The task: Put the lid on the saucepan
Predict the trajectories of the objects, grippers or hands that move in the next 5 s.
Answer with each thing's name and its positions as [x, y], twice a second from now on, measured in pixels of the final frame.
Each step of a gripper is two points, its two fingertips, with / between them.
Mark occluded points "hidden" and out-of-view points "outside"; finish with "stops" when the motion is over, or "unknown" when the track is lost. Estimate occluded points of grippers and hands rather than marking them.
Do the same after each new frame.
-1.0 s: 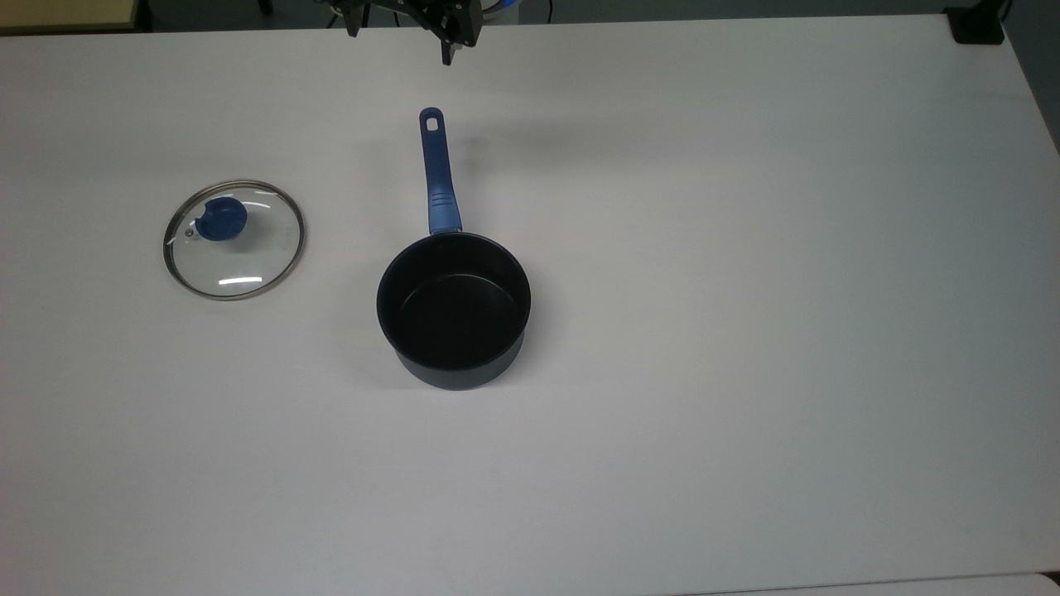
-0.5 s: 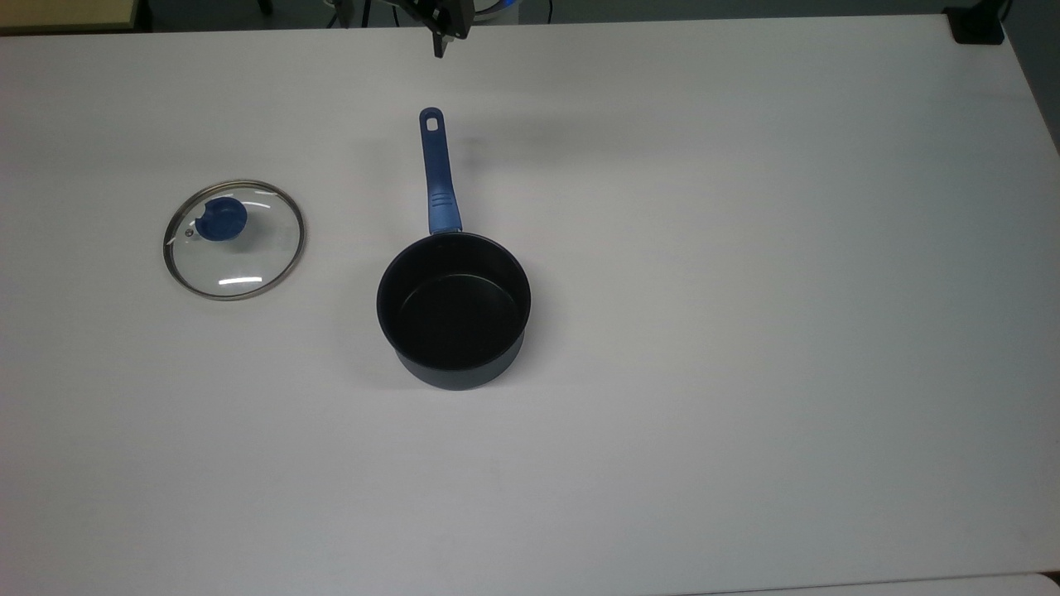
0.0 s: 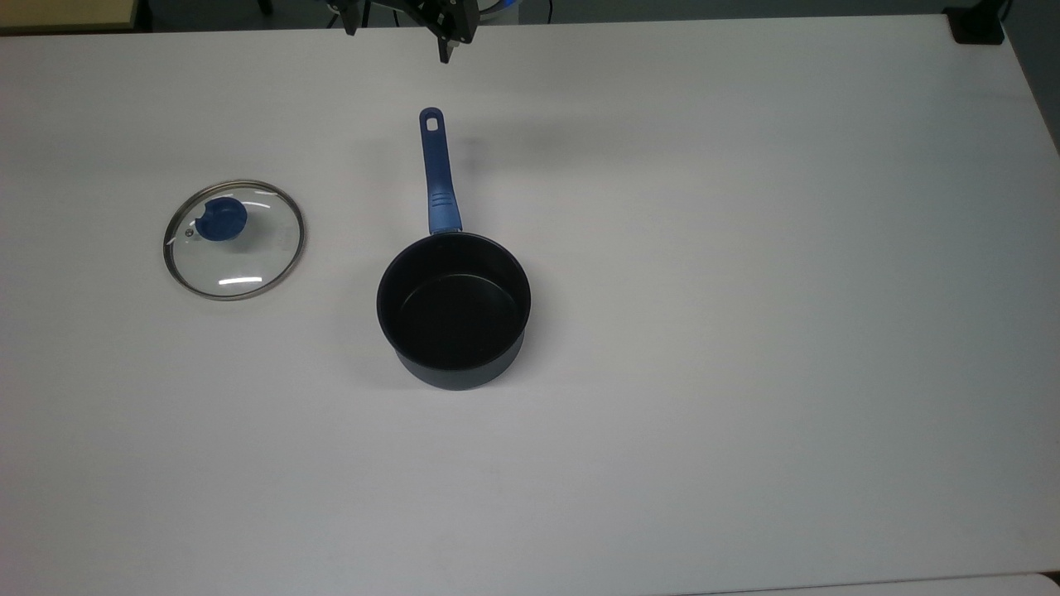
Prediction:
glass lid with blue knob: [234, 238] [234, 238] [234, 238] [234, 238] [234, 238] [234, 238] [234, 232] [212, 223] [280, 234] [417, 257] [443, 269]
gripper: [357, 27]/[443, 52] [343, 61]/[427, 87] [219, 121]/[293, 151] [190, 188]/[256, 217] [175, 200]/[241, 223] [180, 213]/[241, 234] [200, 214]/[242, 227] [183, 207]/[227, 222] [237, 215]/[284, 233] [387, 230]/[437, 249] [414, 245]/[462, 263]

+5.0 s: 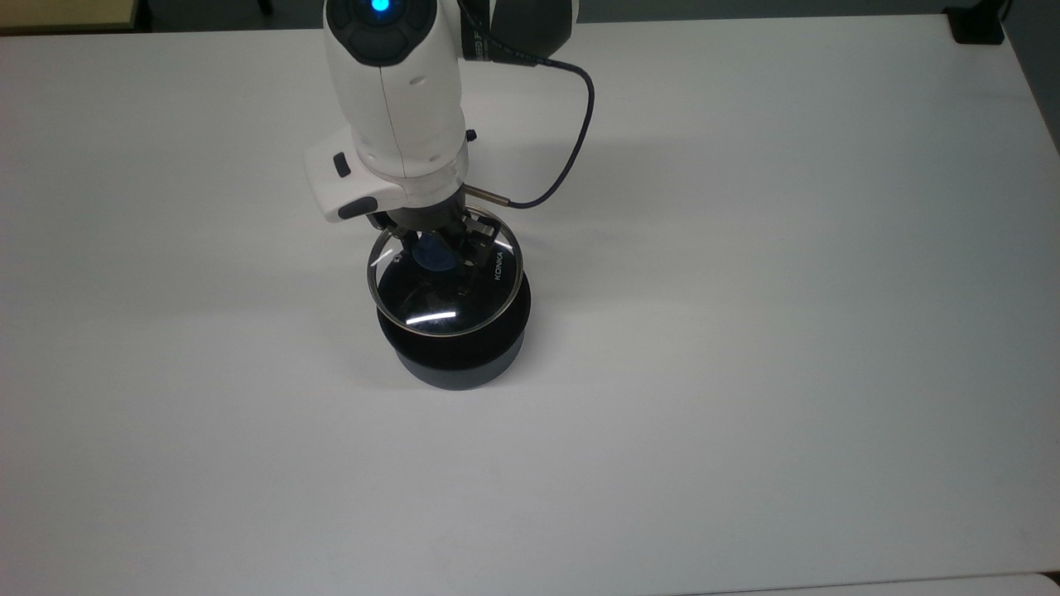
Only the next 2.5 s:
glass lid with blue knob: [444, 270] [455, 283] [455, 292] stops
gripper: [415, 246]/[463, 263] [427, 259]/[474, 278] [426, 272]/[473, 292] [423, 276]/[477, 300] [407, 260]/[481, 292] [396, 137]/[481, 157]

